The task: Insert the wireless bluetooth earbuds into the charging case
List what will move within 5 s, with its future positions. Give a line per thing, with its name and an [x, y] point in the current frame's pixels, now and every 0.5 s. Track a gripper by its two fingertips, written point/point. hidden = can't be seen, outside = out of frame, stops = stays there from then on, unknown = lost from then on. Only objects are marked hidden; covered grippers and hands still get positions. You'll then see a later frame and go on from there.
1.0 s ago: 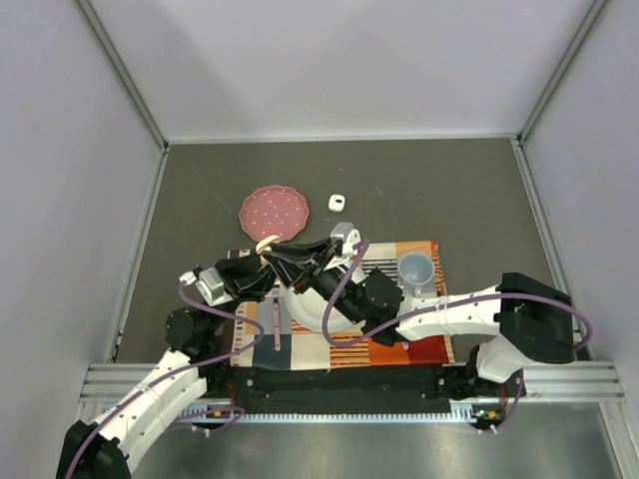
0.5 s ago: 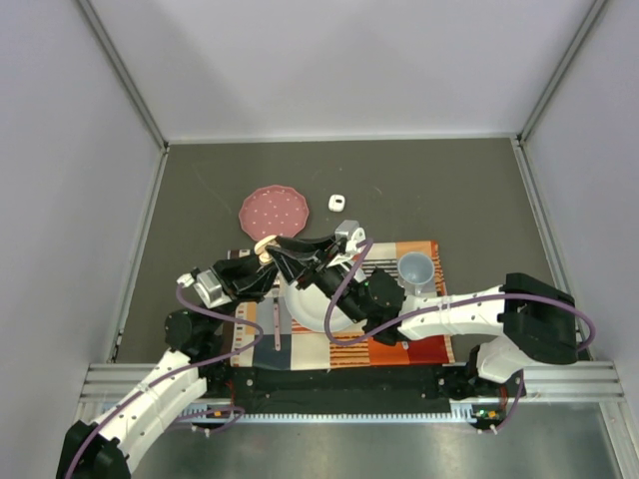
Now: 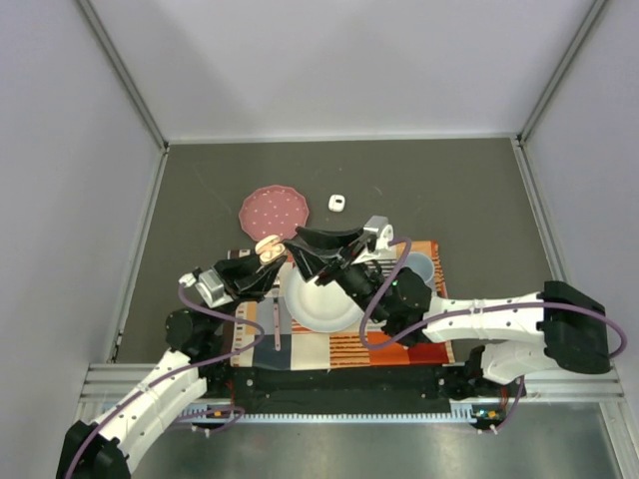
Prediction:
beige earbud charging case: [270, 249] [276, 249] [292, 255] [296, 262] [296, 259] [298, 251] [322, 223] [346, 217] [349, 223] stops
robot's left gripper: [278, 246]/[285, 254] [284, 248]/[290, 256] [300, 255]/[305, 265] [305, 259]/[308, 269] [303, 256]/[308, 265] [302, 250]/[307, 259] [330, 222]/[334, 227] [348, 223]/[353, 223] [352, 227]/[357, 225] [350, 231]/[357, 227] [345, 229]/[357, 224]
robot's right gripper: [286, 237]/[297, 227] [298, 221]/[332, 208] [290, 222]/[323, 210] [284, 236]/[317, 227] [292, 238]/[324, 233] [307, 238]/[340, 233] [361, 226]/[395, 231] [382, 228]/[417, 236] stops

